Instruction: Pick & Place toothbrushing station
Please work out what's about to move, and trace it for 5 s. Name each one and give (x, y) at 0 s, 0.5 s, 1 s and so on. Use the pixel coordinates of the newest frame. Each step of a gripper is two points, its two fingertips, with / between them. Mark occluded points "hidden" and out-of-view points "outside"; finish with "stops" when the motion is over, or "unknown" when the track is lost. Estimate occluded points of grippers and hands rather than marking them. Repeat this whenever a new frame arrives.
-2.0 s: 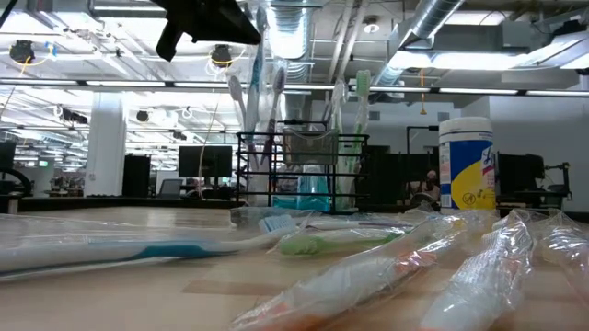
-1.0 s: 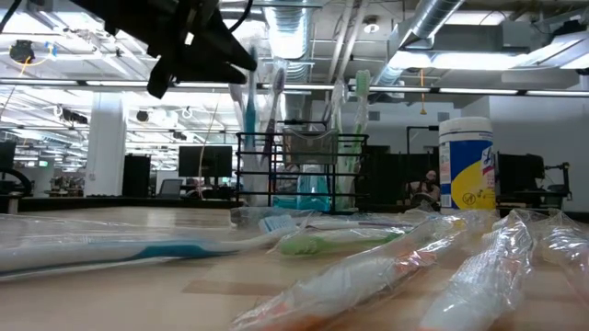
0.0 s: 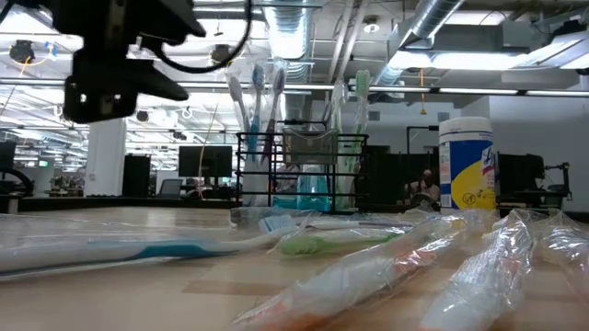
wrapped teal and white toothbrush: (140, 250) (140, 250) (140, 250) (145, 232) (154, 202) (179, 144) (250, 12) (256, 45) (256, 75) (257, 103) (257, 121)
robot's left gripper: (193, 97)/(210, 41) (225, 199)/(257, 153) (224, 209)/(256, 166) (268, 263)/(315, 215) (269, 268)/(276, 261) (322, 112)/(322, 112) outside outside (275, 15)/(275, 15) (260, 50)/(260, 50) (262, 73)/(263, 72)

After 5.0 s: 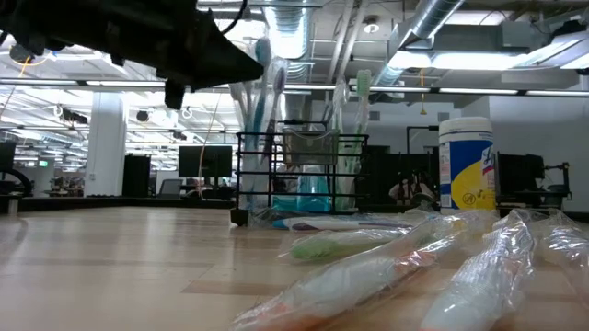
wrapped blue and white toothbrush: (337, 221) (337, 221) (337, 221) (337, 221) (337, 221) (337, 221) (333, 220) (326, 219) (326, 162) (329, 92) (333, 22)
robot's left gripper: (262, 73)/(263, 72) (254, 77)/(263, 43) outside outside outside outside outside outside outside outside outside
robot's right gripper: outside outside outside outside (450, 119)/(451, 126) (437, 159)/(439, 166) (430, 200)/(431, 208) (410, 222)/(411, 228) (421, 168)/(421, 168) outside (397, 20)/(397, 20)

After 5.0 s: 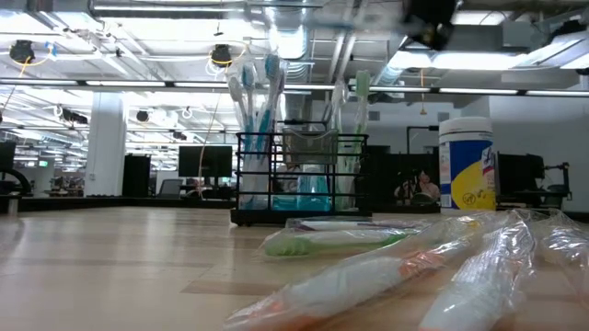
wrapped blue and white toothbrush: (333, 22) hidden hidden (296, 6) hidden hidden hidden hidden hidden hidden hidden
robot's left gripper: outside outside outside outside outside (312, 4)/outside (308, 6)/outside outside outside outside outside
robot's right gripper: (397, 20)/(397, 20) (475, 7)/(475, 7) outside outside outside outside outside outside outside outside outside

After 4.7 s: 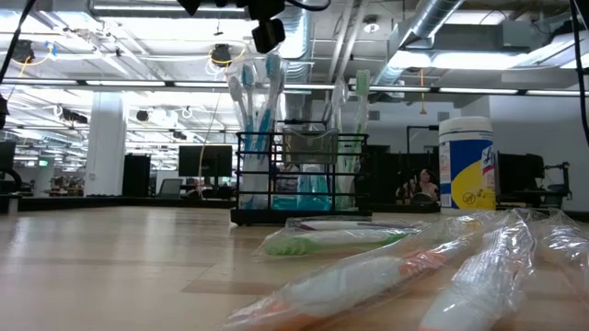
wrapped blue and white toothbrush: hidden (217, 6) hidden hidden (237, 22) (244, 33) (258, 50) (271, 68) (275, 75) (278, 78) (282, 84)
robot's left gripper: outside outside outside outside outside outside (286, 26)/(286, 25) (293, 45)/(294, 44) (290, 13)/(290, 12) (296, 46)/(297, 46) (293, 54)/(296, 46)

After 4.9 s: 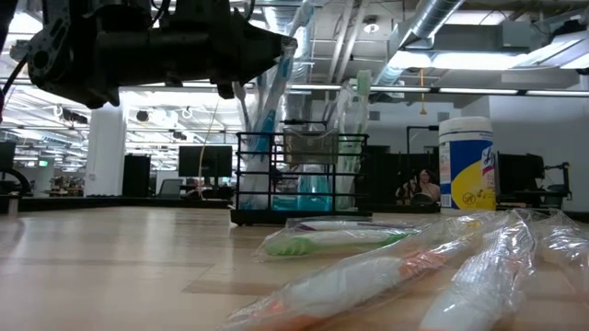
wrapped blue and white toothbrush: (280, 81) (289, 97) (297, 113) (297, 113) (297, 113) (297, 113) (297, 113) (298, 114) (298, 114) (297, 110) (292, 59)
robot's left gripper: (295, 49)/(297, 44) (281, 48)/(285, 31) outside (285, 15)/outside (330, 61)/(335, 33) (327, 82)/(333, 58) (323, 89)/(328, 65) (326, 112)/(332, 89) (328, 104)/(332, 90) (332, 89)/(332, 88) (325, 16)/(325, 15)

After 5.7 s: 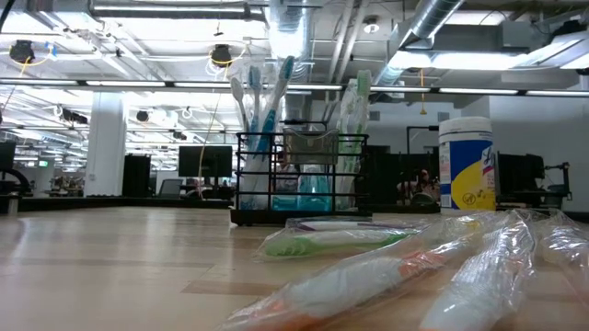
wrapped blue and white toothbrush: (277, 13) (246, 42) (255, 65) (263, 96) (263, 128) (263, 124) (263, 115) (263, 126) stops
robot's left gripper: outside outside outside (272, 29)/(272, 29) (278, 87)/(279, 87) (278, 92)/(282, 79) outside outside outside outside outside
robot's right gripper: outside outside outside outside outside outside outside outside outside (482, 75)/(486, 91) (420, 121)/(440, 142)

